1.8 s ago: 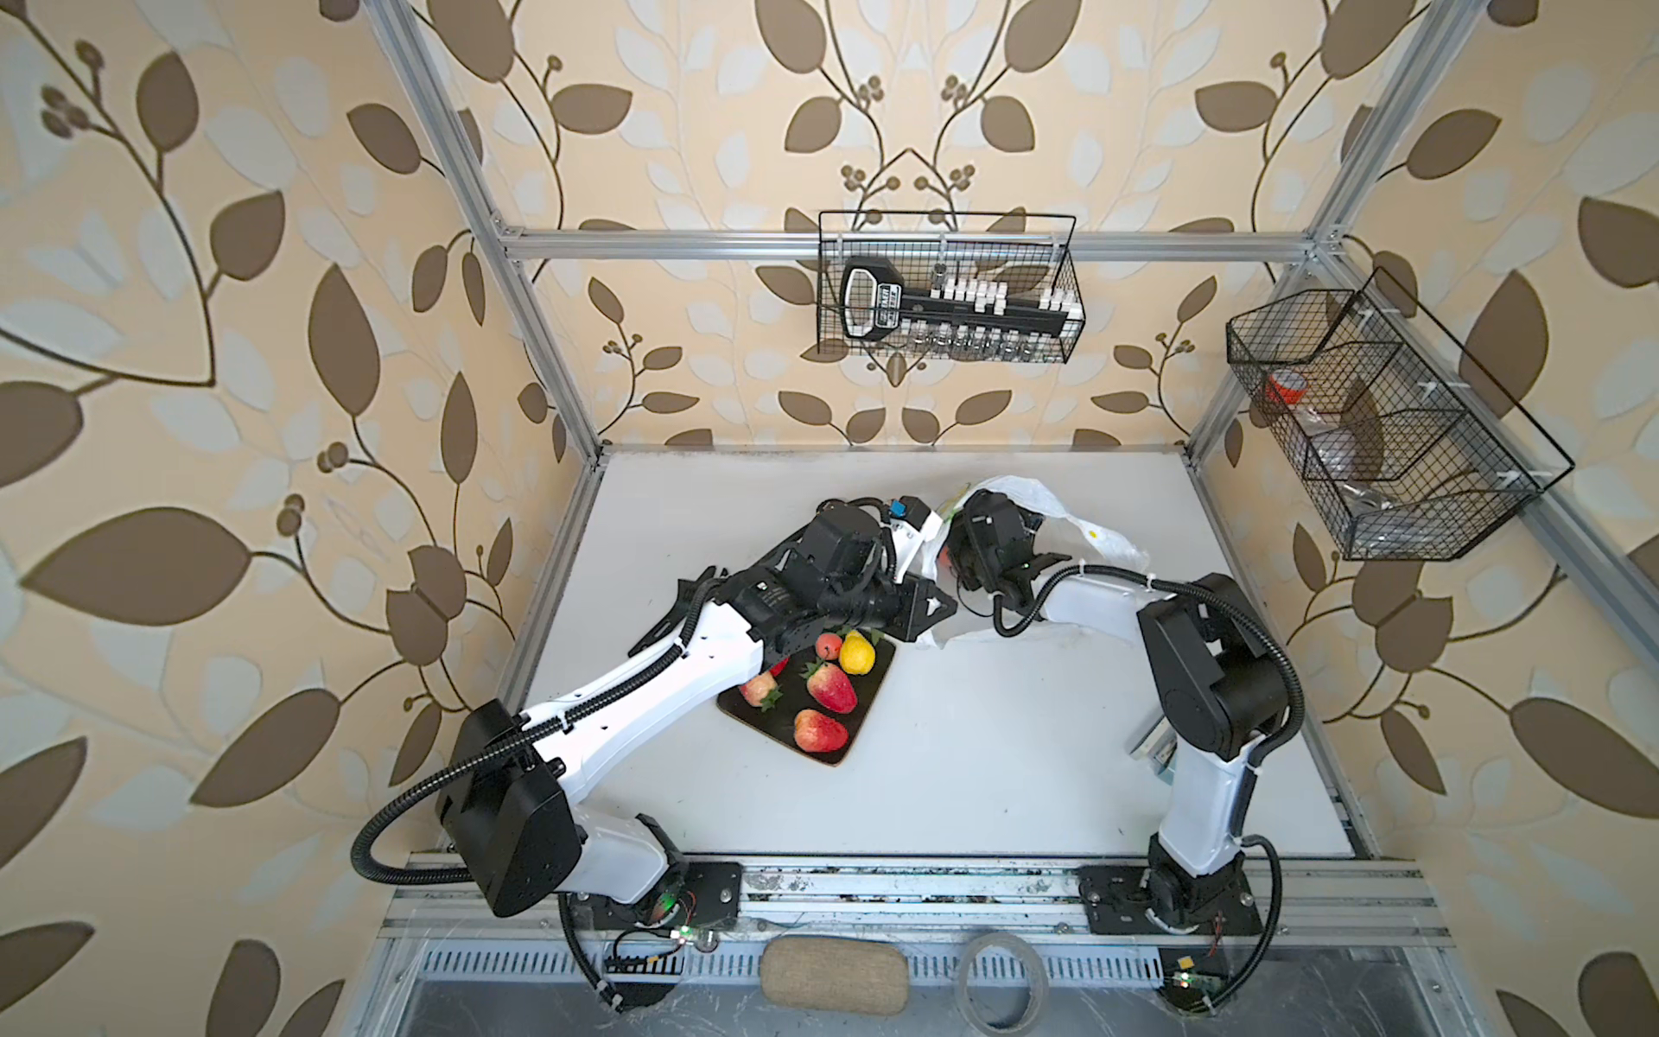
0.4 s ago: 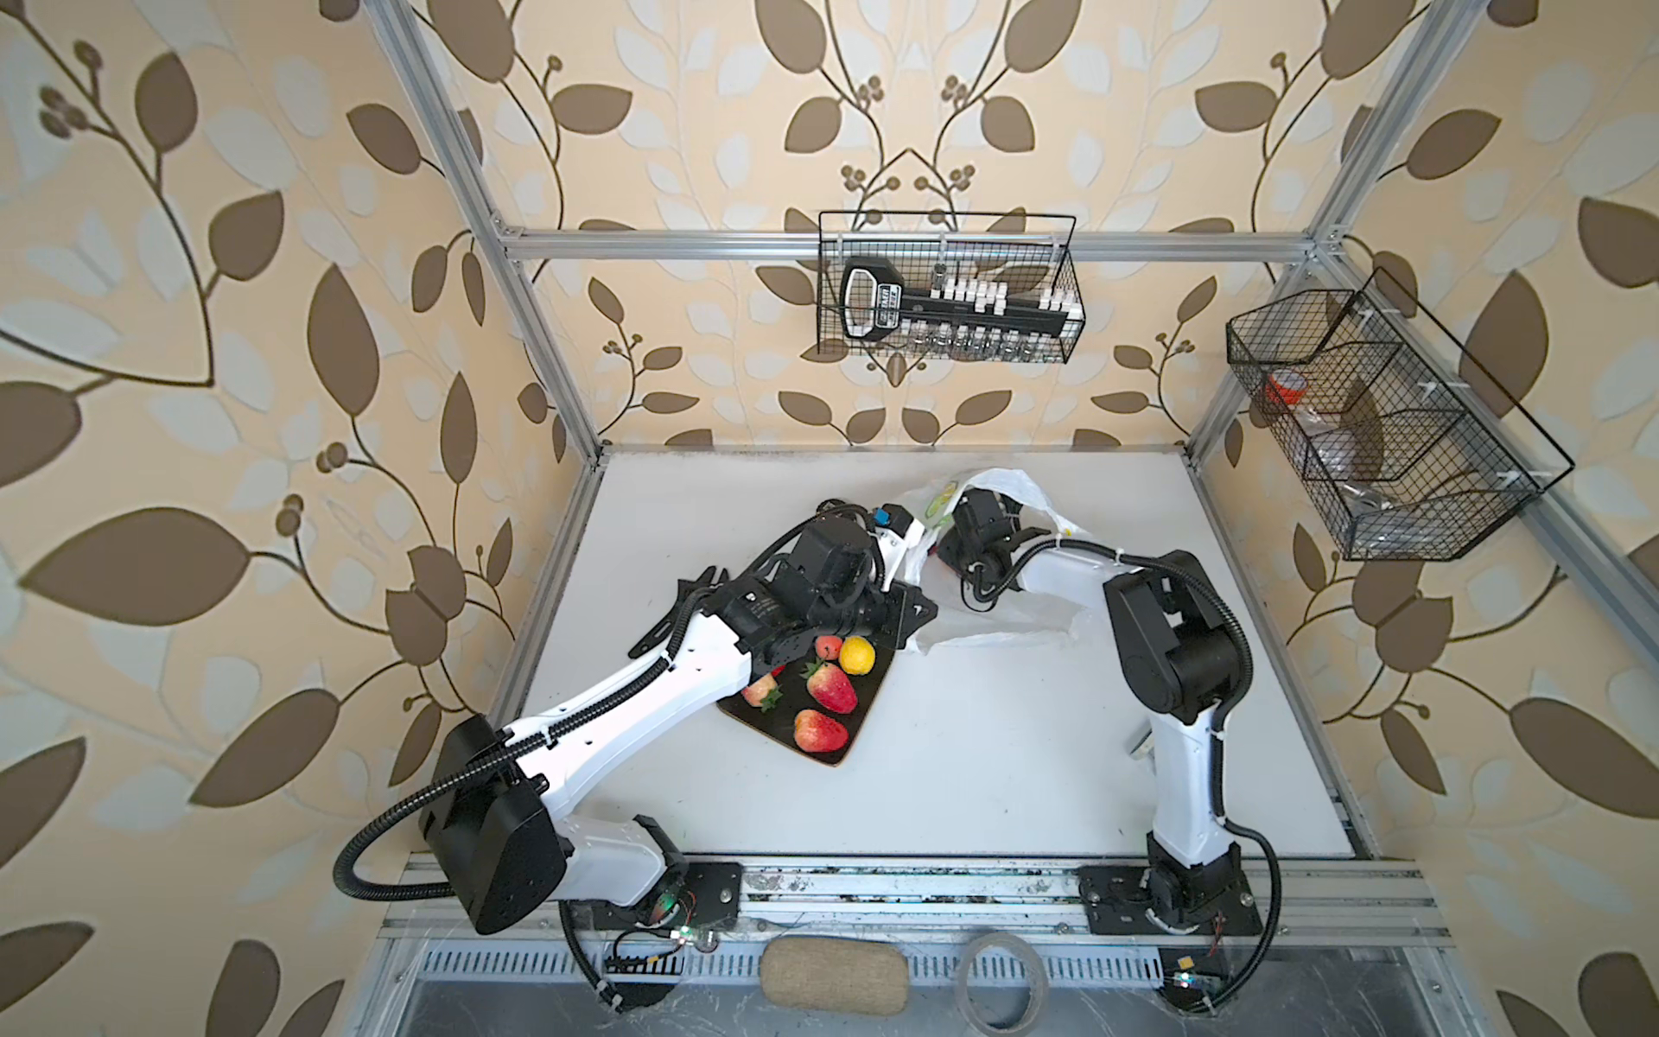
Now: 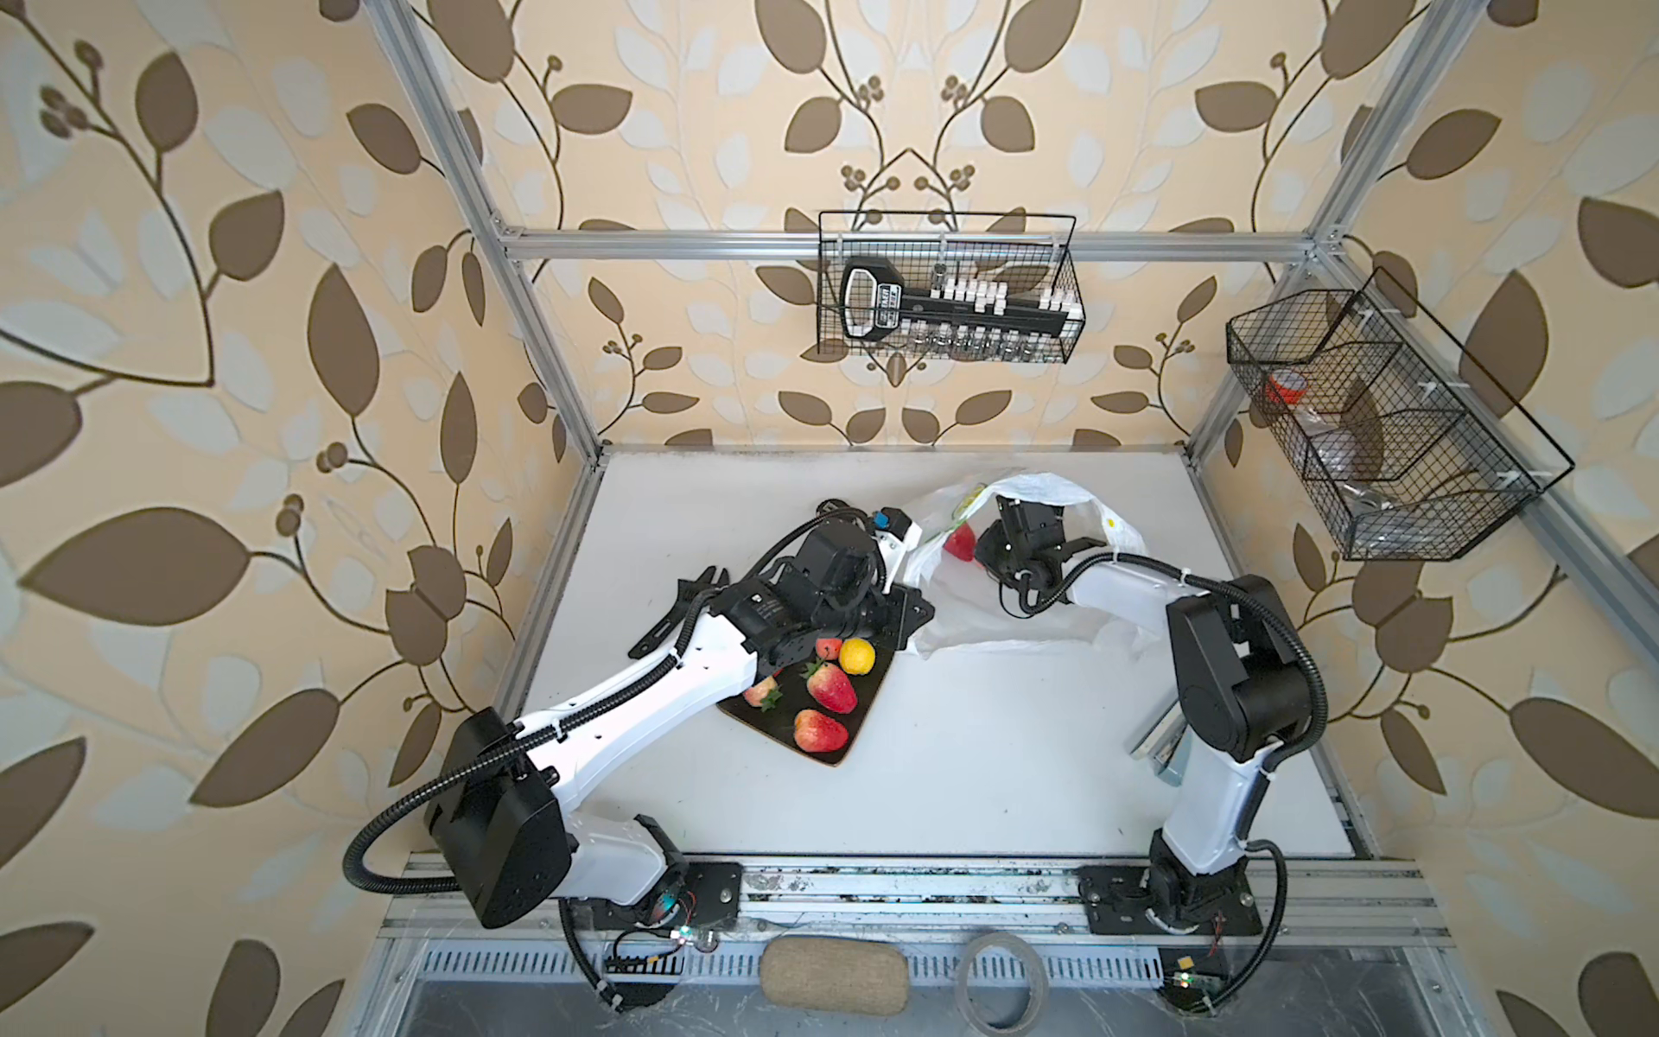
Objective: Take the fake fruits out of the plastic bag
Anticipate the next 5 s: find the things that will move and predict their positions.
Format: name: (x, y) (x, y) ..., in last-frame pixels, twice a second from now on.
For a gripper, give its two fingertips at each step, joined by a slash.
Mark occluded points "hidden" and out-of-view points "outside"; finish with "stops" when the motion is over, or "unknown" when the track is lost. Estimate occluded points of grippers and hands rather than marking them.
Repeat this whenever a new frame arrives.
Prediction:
small pink fake peach: hidden (975, 576) (977, 580) (992, 580) (1006, 577) (956, 586) (819, 633) hidden hidden (806, 627) (806, 625)
red fake strawberry: (962, 542) (967, 537) (974, 517) (977, 510) (977, 508) hidden hidden hidden hidden hidden hidden
robot's left gripper: (931, 612)/(932, 612) (942, 594)/(943, 595) (946, 568)/(947, 569) (937, 559)/(938, 559) (919, 568)/(949, 569) (839, 557)/(902, 556) (667, 608)/(730, 567) (634, 638)/(697, 591) (631, 640)/(695, 594) (638, 631)/(705, 590) (723, 594)/(784, 574)
robot's right gripper: (982, 546)/(995, 558) (963, 570)/(977, 580) (966, 578)/(981, 582) (979, 570)/(995, 568) (995, 576)/(1010, 571) (945, 554)/(959, 543) (802, 628)/(819, 614) (785, 613)/(804, 604) (794, 619)/(821, 605) (778, 597)/(813, 580) (846, 600)/(882, 581)

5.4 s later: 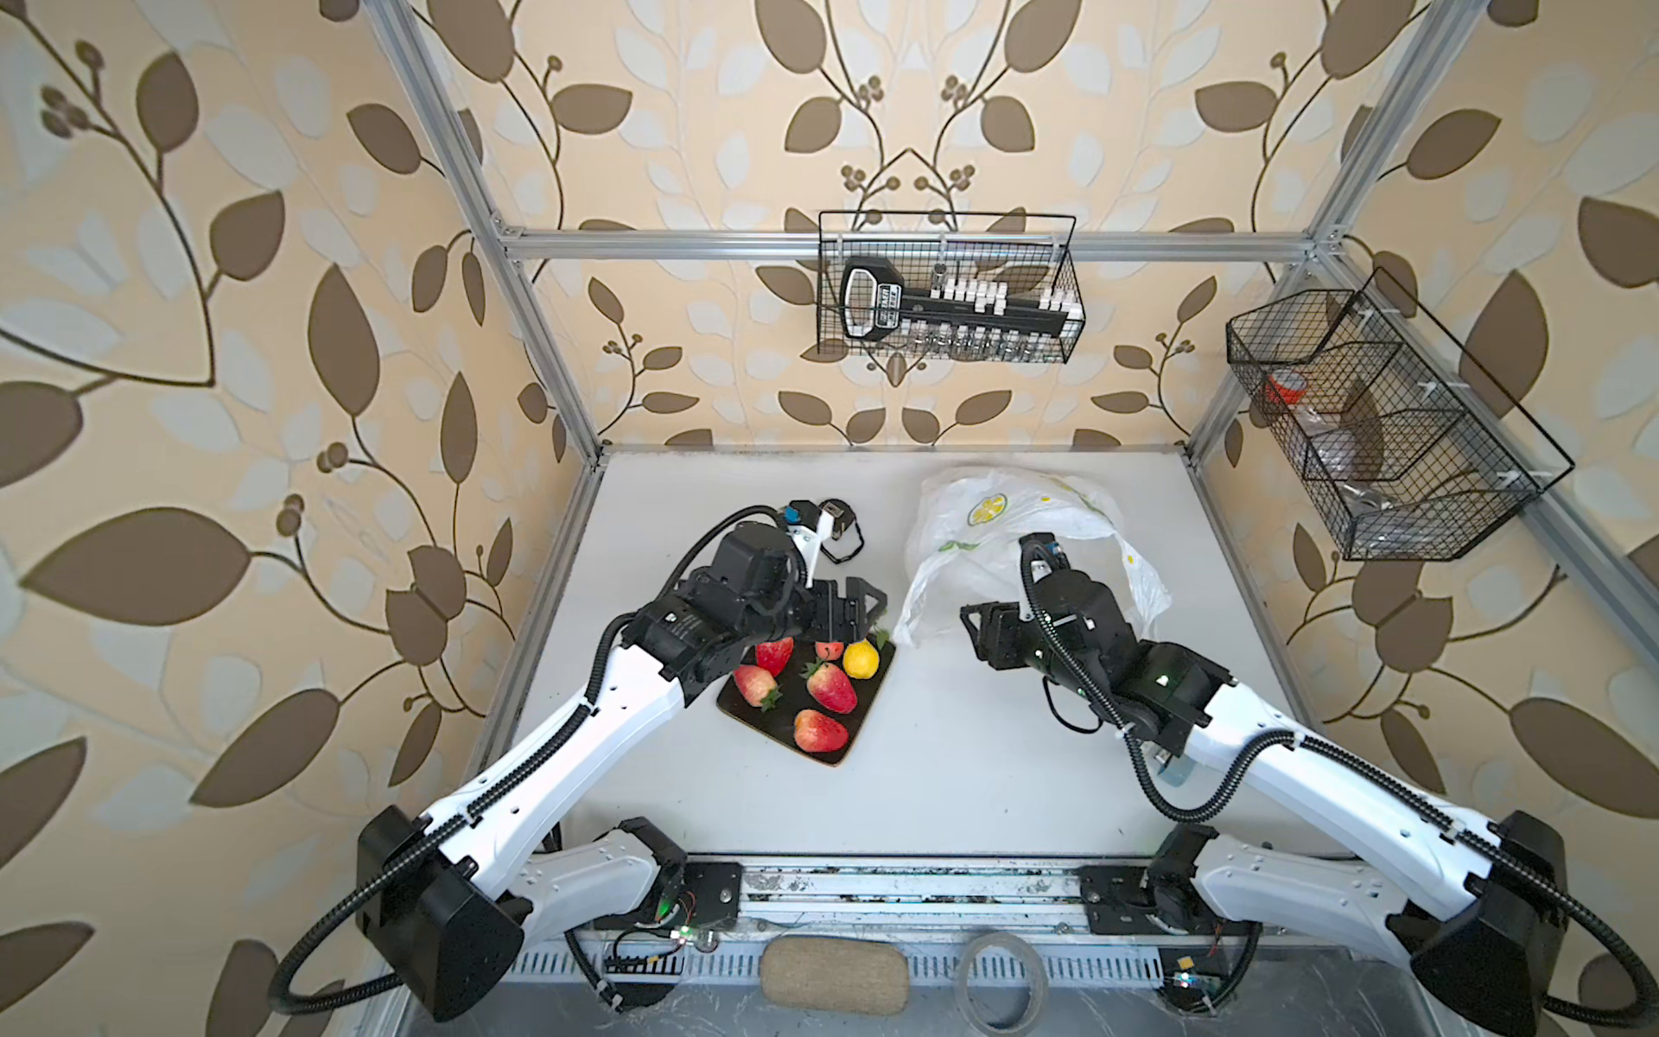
white plastic bag with lemon print: (1034, 547) (1034, 547) (1034, 547) (1034, 548) (1034, 553) (1033, 558) (1028, 559) (1021, 561) stops
robot's left gripper: (826, 594)/(883, 600) (871, 613)/(930, 632) (898, 600)/(929, 610) (922, 592)/(923, 592) (924, 591)/(925, 592) (943, 606)/(944, 606) (959, 616)/(961, 616) (966, 617)/(967, 618) (965, 625)/(966, 625) (959, 623)/(961, 623) (947, 612)/(948, 613)
robot's right gripper: (963, 613)/(1001, 611) (989, 623)/(1027, 626) (1005, 617)/(1035, 628) (982, 606)/(998, 620) (979, 579)/(990, 596) (975, 557)/(982, 582) (970, 523)/(970, 561) (956, 506)/(951, 547) (936, 507)/(929, 548) (934, 505)/(927, 535) (942, 515)/(940, 544)

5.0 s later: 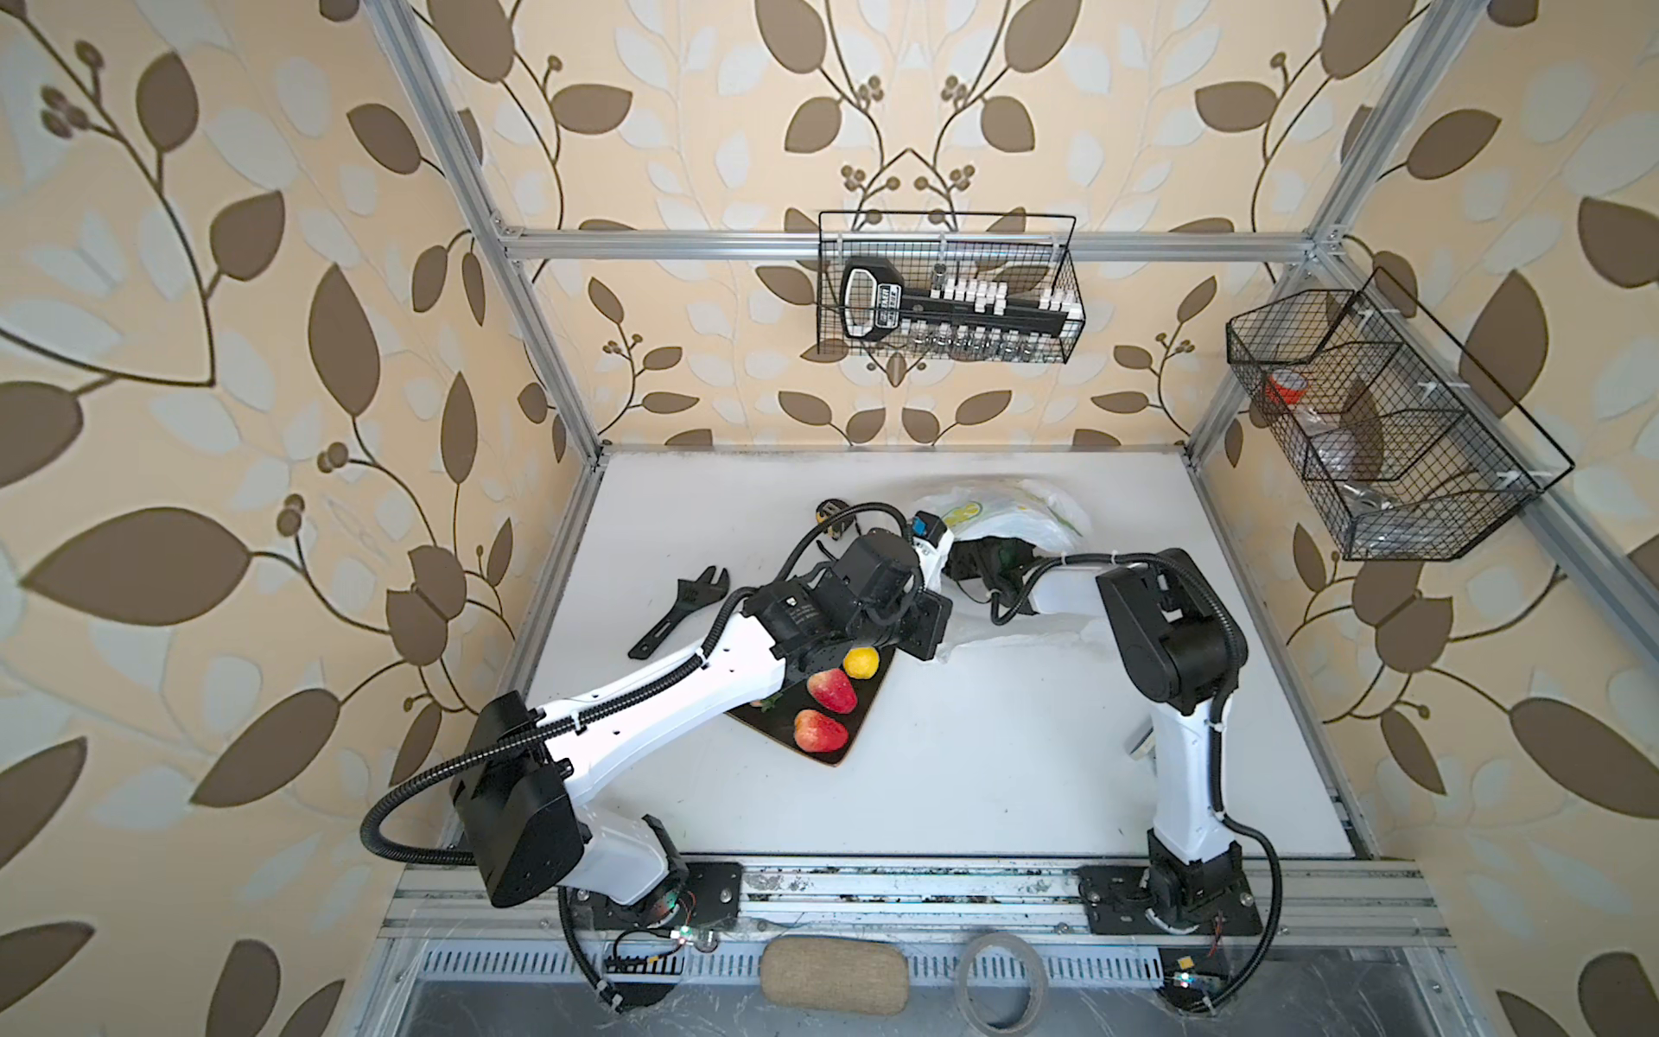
white plastic bag with lemon print: (1011, 565) (1021, 555) (1024, 544) (1030, 544) (1037, 544) (1040, 547) (1040, 553) stops
red fake strawberry: hidden (975, 555) (993, 561) (1011, 573) (1016, 591) (1007, 610) (950, 634) (841, 667) (782, 660) (771, 661) (768, 674)
robot's left gripper: (947, 612)/(948, 613) (936, 596)/(937, 597) (923, 577)/(924, 577) (939, 572)/(940, 573) (943, 578)/(944, 578) (928, 570)/(964, 578) (886, 534)/(935, 544) (710, 534)/(767, 512) (663, 567)/(721, 540) (647, 572)/(707, 545) (645, 571)/(705, 545)
robot's right gripper: (942, 515)/(940, 545) (964, 534)/(973, 561) (981, 553)/(1001, 572) (1002, 560)/(1024, 573) (993, 602)/(1015, 603) (989, 627)/(1009, 617) (951, 647)/(967, 623) (831, 700)/(848, 667) (782, 685)/(802, 655) (778, 685)/(803, 647) (781, 674)/(810, 631)

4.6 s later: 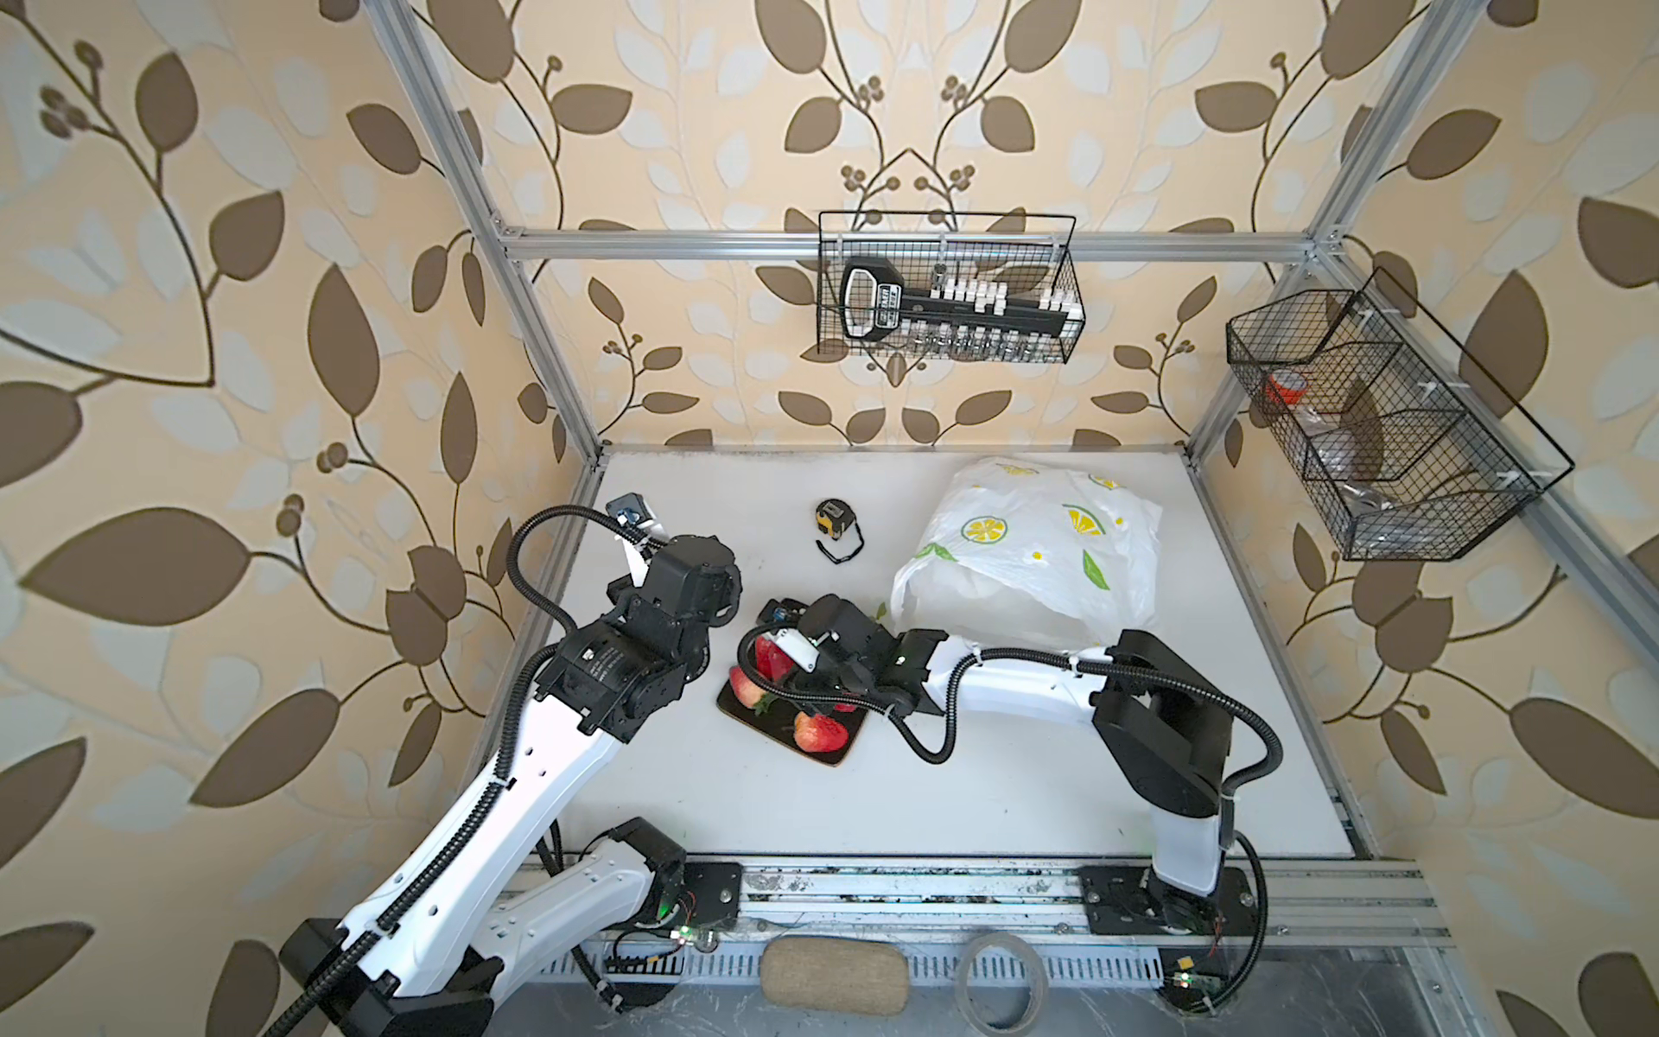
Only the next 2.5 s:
robot's left gripper: (647, 572)/(706, 545) (645, 571)/(705, 545) (619, 573)/(676, 542) (638, 620)/(699, 604) (652, 621)/(716, 613) (671, 615)/(732, 611)
robot's right gripper: (777, 685)/(803, 645) (786, 668)/(816, 625) (971, 543)/(1026, 521) (1126, 576)/(1191, 594) (1101, 594)/(1163, 606) (1099, 587)/(1160, 596)

